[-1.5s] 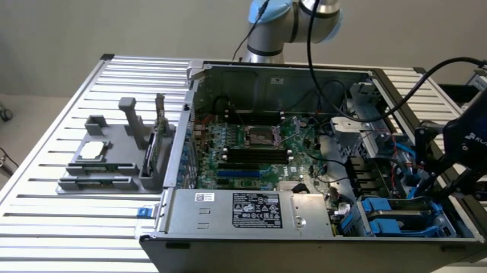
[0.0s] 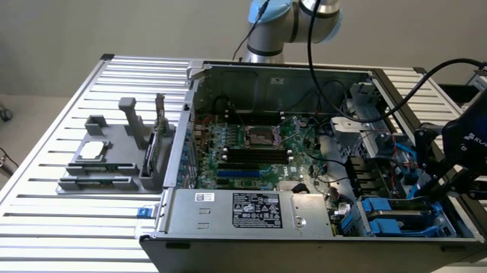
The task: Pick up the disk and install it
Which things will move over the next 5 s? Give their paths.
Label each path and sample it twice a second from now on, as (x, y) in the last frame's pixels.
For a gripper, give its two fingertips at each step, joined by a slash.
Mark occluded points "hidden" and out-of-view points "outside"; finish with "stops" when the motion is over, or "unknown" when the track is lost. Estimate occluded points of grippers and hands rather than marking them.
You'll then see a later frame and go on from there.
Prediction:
gripper: (424, 200)/(418, 196) (422, 199)/(418, 196) (422, 199)/(418, 196) (422, 199)/(417, 196) (420, 199)/(415, 196) (421, 200)/(412, 193) (421, 200)/(412, 193) (419, 199)/(412, 194) (416, 198)/(412, 195) (413, 196)/(409, 193) (412, 194)/(408, 191)

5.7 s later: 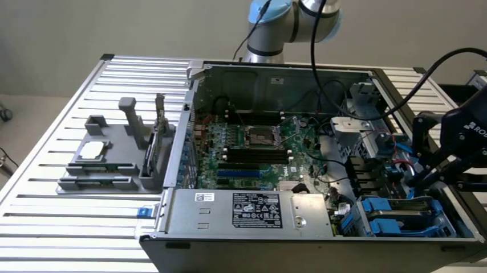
gripper: (411, 191)/(407, 188) (410, 190)/(406, 187) (408, 189)/(405, 185) (407, 187)/(404, 183) (406, 186)/(403, 182) (405, 184)/(403, 181) (405, 184)/(403, 180) (407, 182)/(404, 178) stops

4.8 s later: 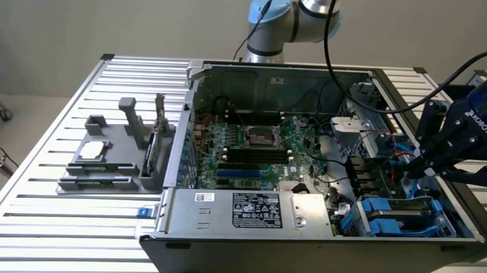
blue drive cable with black connector: (402, 168) (402, 168) (402, 168) (402, 168) (403, 169) (406, 171) (410, 174) (410, 175) (408, 174) stops
gripper: (407, 179)/(405, 175) (407, 178)/(405, 174) (407, 179)/(405, 175) (408, 178)/(406, 174) (410, 182)/(408, 178) (414, 189)/(412, 185) (419, 197)/(416, 193) (422, 204)/(419, 200) (417, 206)/(414, 202) (408, 199)/(406, 195) (408, 198)/(406, 195)

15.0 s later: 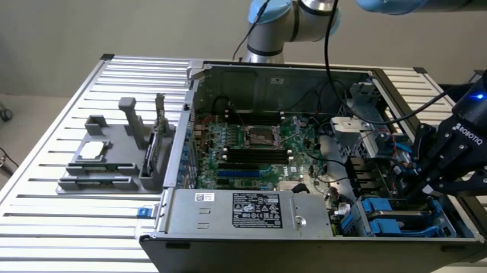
gripper: (406, 203)/(404, 199) (406, 204)/(403, 200) (406, 204)/(403, 200) (405, 204)/(403, 200) (405, 204)/(403, 200) (407, 206)/(402, 197) (411, 204)/(404, 193) (418, 199)/(409, 188) (422, 197)/(414, 186) (426, 194)/(417, 183) (422, 191)/(414, 180)

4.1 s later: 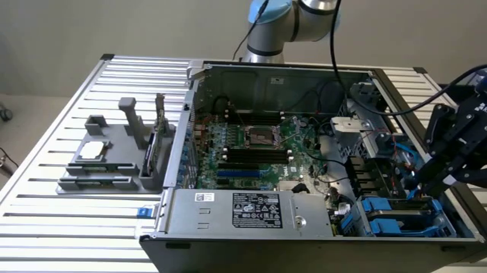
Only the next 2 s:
gripper: (423, 197)/(415, 186) (426, 193)/(417, 182) (420, 192)/(411, 180) (408, 192)/(400, 181) (394, 192)/(387, 181)

